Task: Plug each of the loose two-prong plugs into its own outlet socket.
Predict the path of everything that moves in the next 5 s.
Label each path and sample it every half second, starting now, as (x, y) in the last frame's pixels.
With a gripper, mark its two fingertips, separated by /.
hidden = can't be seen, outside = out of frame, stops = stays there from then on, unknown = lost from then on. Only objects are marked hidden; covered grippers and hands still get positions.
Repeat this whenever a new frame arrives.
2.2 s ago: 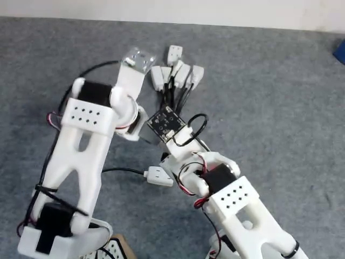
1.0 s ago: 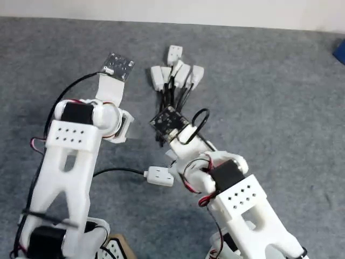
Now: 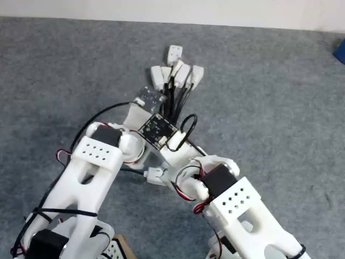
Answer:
white two-prong plug with black cord: hidden hidden (170, 164) (164, 163) hidden hidden hidden hidden (162, 165) hidden hidden
left gripper: (163, 163)/(161, 158) (151, 156)/(146, 150) (107, 145)/(99, 144) (103, 145)/(96, 144) stops
right gripper: (163, 165)/(168, 160) (165, 163)/(170, 159) (166, 163)/(173, 160) (160, 163)/(167, 162) (155, 165)/(162, 165) (154, 170)/(161, 170) (155, 175)/(162, 175) (153, 170)/(160, 170) (158, 165)/(165, 165) (158, 168)/(165, 168) (157, 172)/(165, 172)

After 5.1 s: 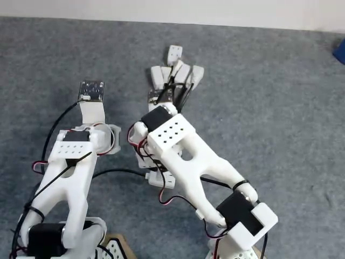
white outlet socket with black cord: (146, 176) (146, 176) (146, 177) (146, 178) (147, 181) (152, 193) (152, 193) (152, 193) (144, 181) (135, 166) (129, 158)
white two-prong plug with black cord: hidden hidden hidden hidden hidden (175, 224) (175, 224) (175, 224) (174, 209) (172, 191) (139, 162)
left gripper: (102, 146)/(94, 146) (102, 146)/(94, 146) (102, 146)/(94, 146) (102, 146)/(94, 146) (102, 146)/(94, 146) (105, 150)/(98, 148) (123, 168)/(118, 160) (141, 185)/(137, 171) (143, 179)/(139, 166) (142, 167)/(137, 157) (106, 148)/(102, 139)
right gripper: (157, 173)/(164, 173) (156, 174)/(163, 174) (157, 175)/(164, 175) (157, 177)/(164, 177) (155, 178)/(164, 176) (156, 176)/(169, 171) (196, 175)/(208, 174) (236, 175)/(247, 176) (243, 177)/(254, 179) (242, 179)/(253, 181) (242, 180)/(253, 182)

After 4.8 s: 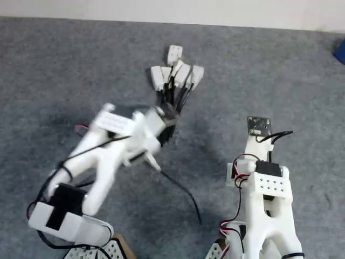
white two-prong plug with black cord: (171, 180) (91, 135) (40, 109) (34, 109) (30, 110) (28, 110) stops
white outlet socket with black cord: (160, 93) (160, 93) (160, 93) (160, 93) (160, 93) (160, 93) (160, 93) (160, 93) (160, 93) (160, 93) (149, 93)
left gripper: (141, 160)/(136, 151) (54, 131)/(51, 121) (1, 113)/(0, 103) outside outside outside (139, 88)/(128, 81) (152, 85)/(141, 79) (159, 84)/(148, 79) (159, 85)/(151, 81) (140, 86)/(132, 81)

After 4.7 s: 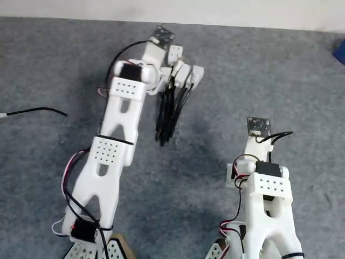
white outlet socket with black cord: (160, 93) (141, 93) (137, 93) (136, 92) (136, 91) (135, 91) (132, 91) (125, 91) (115, 91) (157, 152) (142, 191)
left gripper: (158, 86)/(151, 82) (128, 85)/(119, 81) (127, 80)/(116, 80) (132, 76)/(120, 80) (133, 75)/(120, 79) (132, 76)/(119, 79) (128, 75)/(116, 79) (123, 77)/(111, 79) (123, 83)/(111, 80) (144, 128)/(139, 121) (138, 179)/(135, 171)

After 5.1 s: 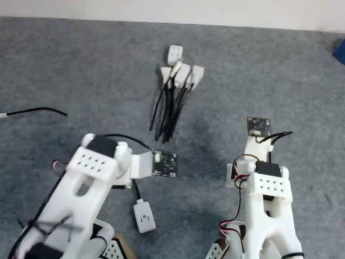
white outlet socket with black cord: (139, 201) (139, 201) (137, 194) (134, 189) (132, 187) (132, 185) (131, 183) stops
left gripper: (134, 187)/(132, 178) (128, 199)/(133, 186) (130, 204)/(139, 193) (129, 206)/(142, 193) (128, 202)/(139, 187) (128, 200)/(140, 186) (128, 199)/(141, 184) (128, 198)/(141, 183) stops

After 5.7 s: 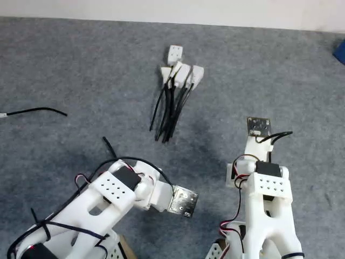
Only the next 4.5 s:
white outlet socket with black cord: (130, 182) (133, 176) (135, 168) (138, 157) (139, 179) (143, 183) stops
left gripper: (132, 197)/(139, 183) (139, 187)/(140, 173) (145, 173)/(140, 160) (149, 160)/(142, 148) (148, 186)/(147, 171) (151, 191)/(151, 175) (150, 184)/(150, 169) (150, 177)/(148, 163) (138, 158)/(129, 149) (112, 139)/(99, 139)
right gripper: (242, 181)/(253, 182) (242, 181)/(253, 182) (242, 181)/(253, 182) (242, 181)/(253, 182) (242, 181)/(253, 182) (242, 181)/(253, 182) (242, 181)/(253, 182) (242, 181)/(253, 182) (238, 173)/(249, 173) (223, 139)/(234, 138)

